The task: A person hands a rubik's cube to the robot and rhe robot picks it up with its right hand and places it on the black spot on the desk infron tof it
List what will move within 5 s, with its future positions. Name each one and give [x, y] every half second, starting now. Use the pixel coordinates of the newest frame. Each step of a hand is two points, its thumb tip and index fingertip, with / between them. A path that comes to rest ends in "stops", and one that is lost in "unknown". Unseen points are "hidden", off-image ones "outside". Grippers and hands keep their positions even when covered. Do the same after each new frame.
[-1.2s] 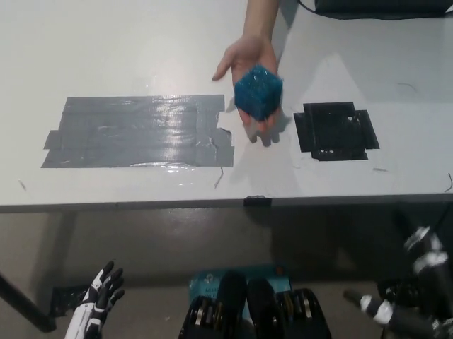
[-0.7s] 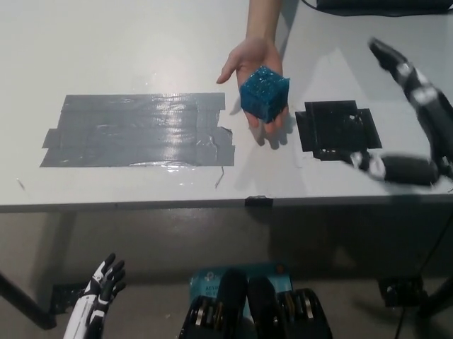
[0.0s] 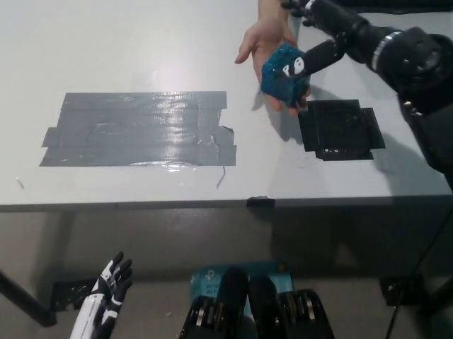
blue cube: [286, 75] [288, 70] [291, 61] [293, 40] [306, 11] [349, 64] [363, 119] [369, 128] [369, 128] [369, 128] [359, 129]
human hand: [236, 62]/[278, 110] [244, 57]/[286, 108] [243, 52]/[288, 100] [246, 32]/[284, 81] [241, 0]/[264, 30] outside outside outside outside outside outside
left robot hand: [129, 281]/[121, 253] [139, 292]/[133, 262] [144, 291]/[133, 258] [144, 287]/[132, 253] [146, 284]/[132, 248] [147, 282]/[132, 245] [149, 277]/[133, 238] [149, 273]/[134, 235] [153, 256]/[137, 218] [146, 249]/[140, 213] [149, 265]/[147, 237]
right robot hand: [284, 71]/[282, 4] [272, 96]/[276, 29] [281, 88]/[279, 30] [280, 67]/[287, 15] [293, 36]/[307, 5] [333, 84]/[357, 36] [345, 120]/[360, 75] [333, 52]/[360, 0] [336, 28]/[372, 0] [336, 153]/[352, 44] [322, 332]/[350, 251]

